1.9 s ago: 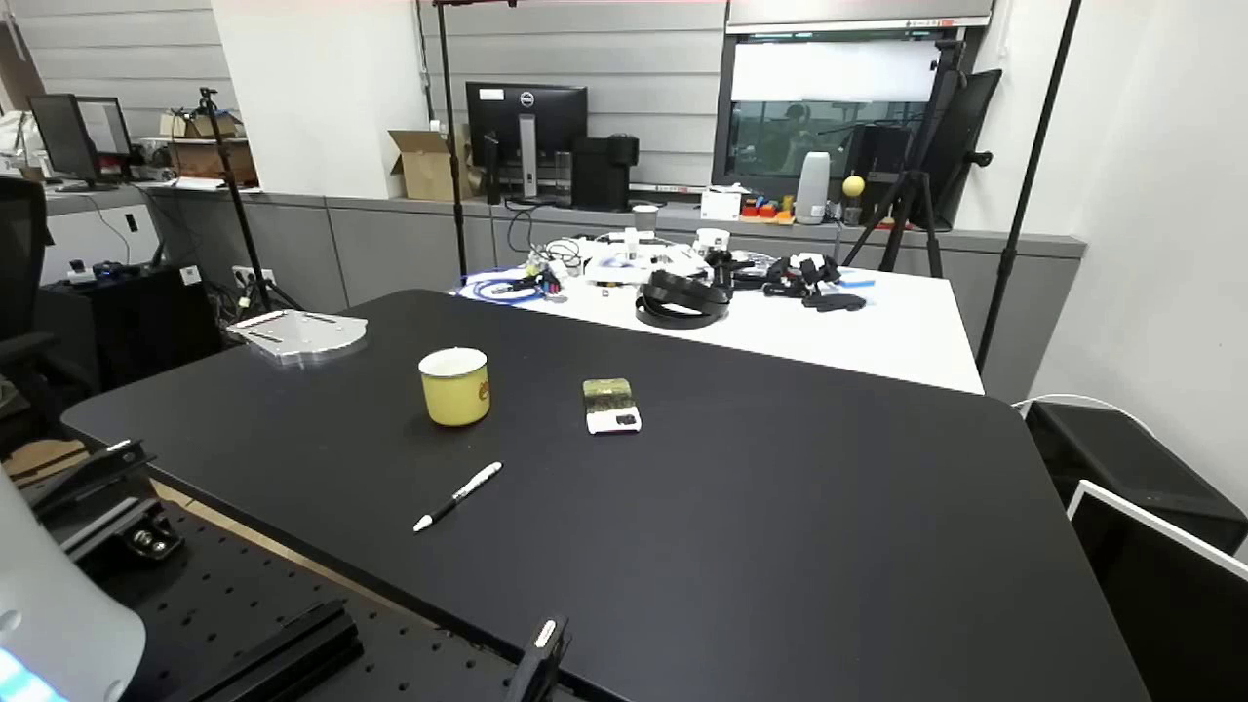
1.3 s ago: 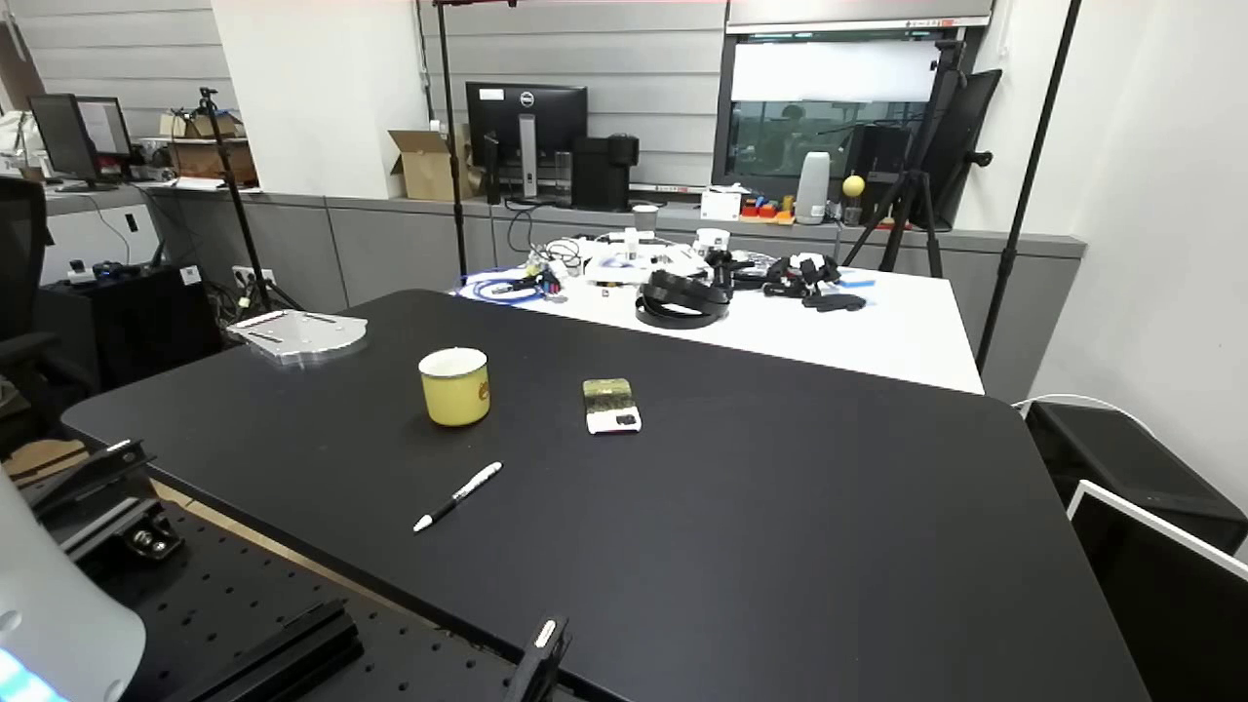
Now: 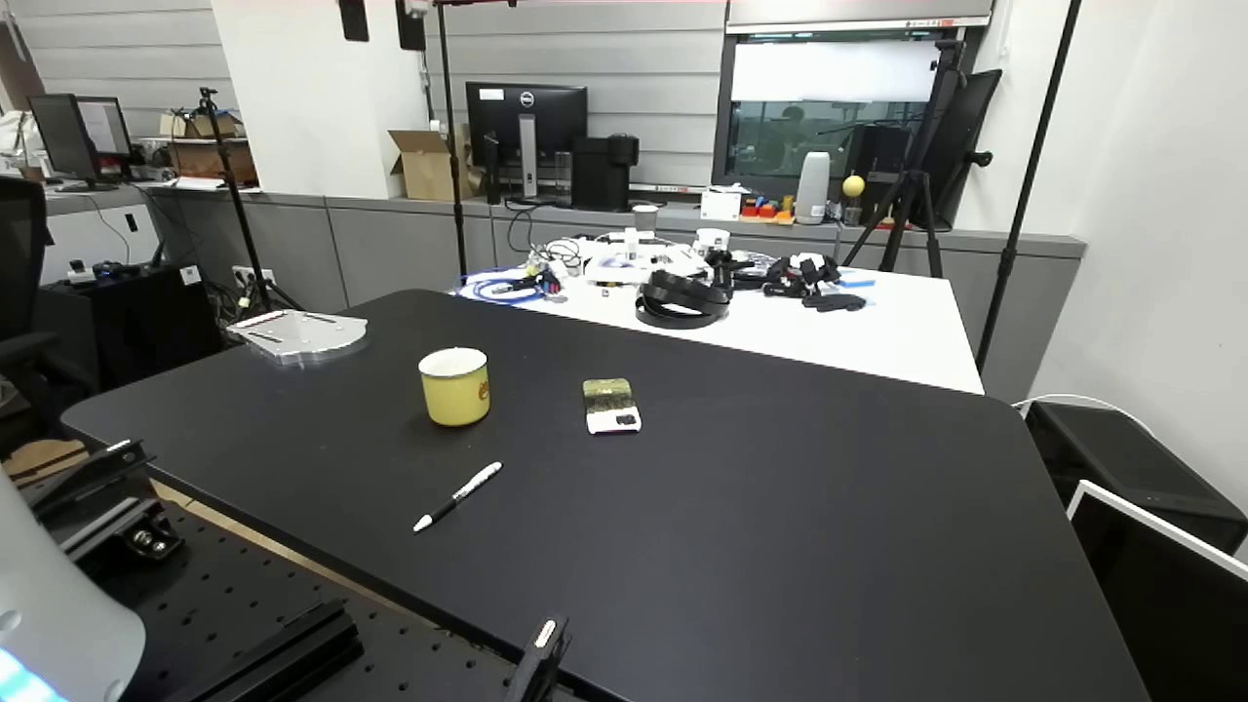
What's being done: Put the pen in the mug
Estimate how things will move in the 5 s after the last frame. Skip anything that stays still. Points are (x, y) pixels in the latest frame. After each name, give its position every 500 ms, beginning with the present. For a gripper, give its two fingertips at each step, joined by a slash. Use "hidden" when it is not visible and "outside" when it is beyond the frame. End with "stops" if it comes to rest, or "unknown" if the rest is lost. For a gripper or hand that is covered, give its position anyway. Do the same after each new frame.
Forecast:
gripper: (414, 50)/(362, 42) (469, 177)/(421, 164) (511, 264)/(459, 254) (511, 272)/(459, 262) (509, 273)/(458, 263) (506, 320)/(458, 303) (497, 390)/(449, 368) (501, 432)/(451, 410) (501, 450)/(449, 429) (501, 462)/(449, 441) (501, 474)/(450, 452)

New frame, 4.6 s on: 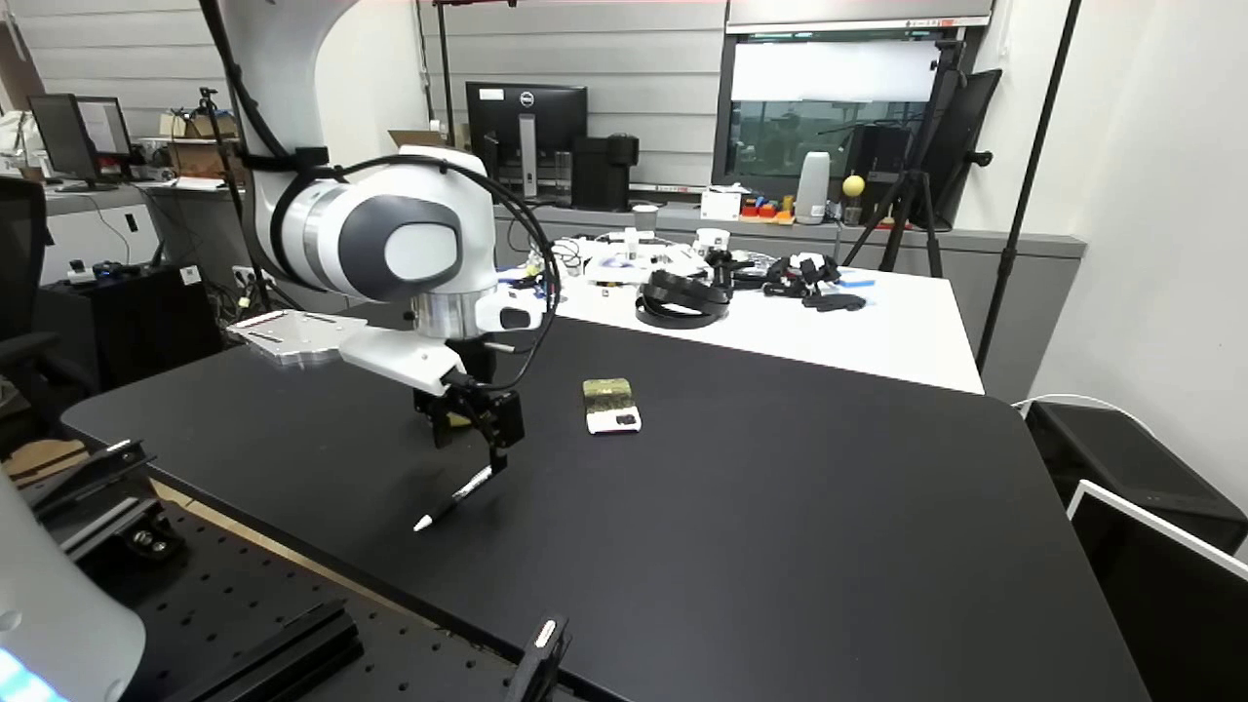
black and white pen: (458, 495) (458, 495) (458, 495) (460, 497) (485, 491) (517, 451) (519, 396) (509, 347) (478, 318) stops
gripper: (500, 465)/(449, 444) (501, 476)/(450, 454) (501, 487)/(460, 469) (500, 484)/(485, 478) (522, 478)/(513, 475) (557, 440)/(549, 437) (557, 384)/(550, 381) (547, 334)/(540, 332) (513, 307)/(507, 306) (497, 295)/(490, 294) (503, 293)/(496, 291)

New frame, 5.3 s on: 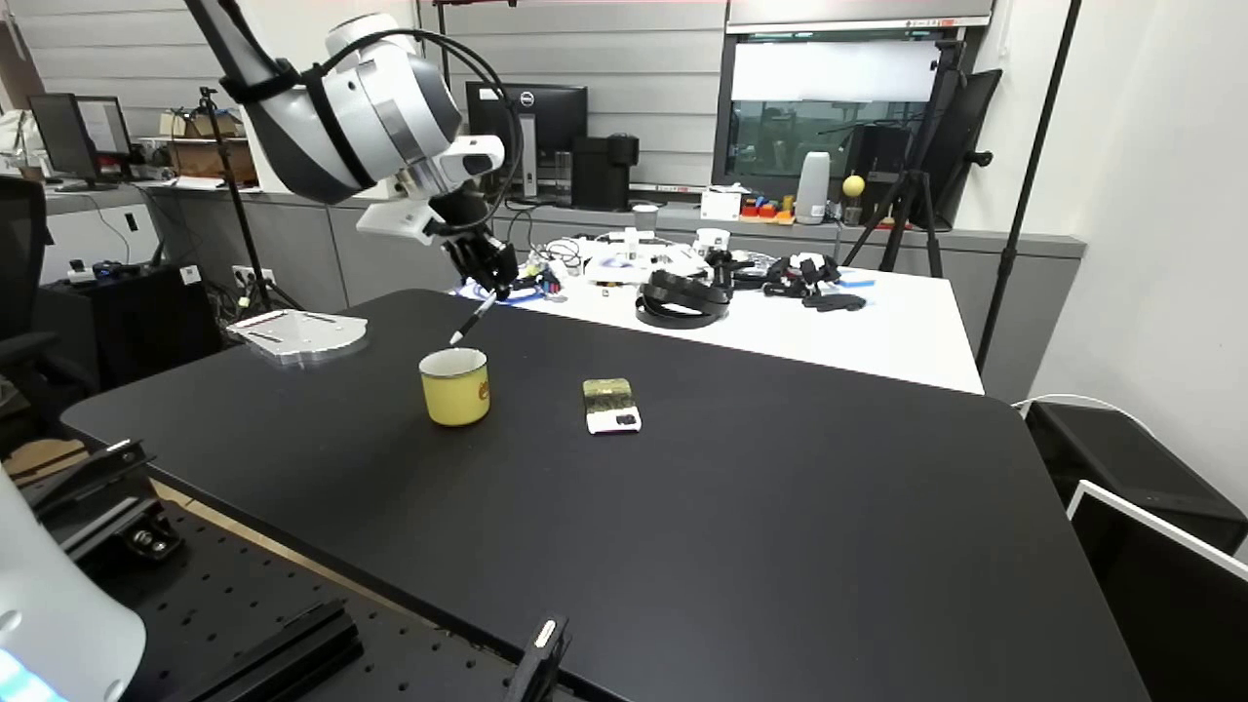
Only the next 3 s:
black and white pen: (476, 316) (474, 323) (470, 335) (464, 356) (464, 371) stops
gripper: (506, 297)/(499, 295) (503, 301)/(497, 299) (497, 313)/(491, 311) (490, 335)/(484, 333) (490, 345)/(480, 342) (500, 336)/(473, 327) (505, 315)/(472, 305)

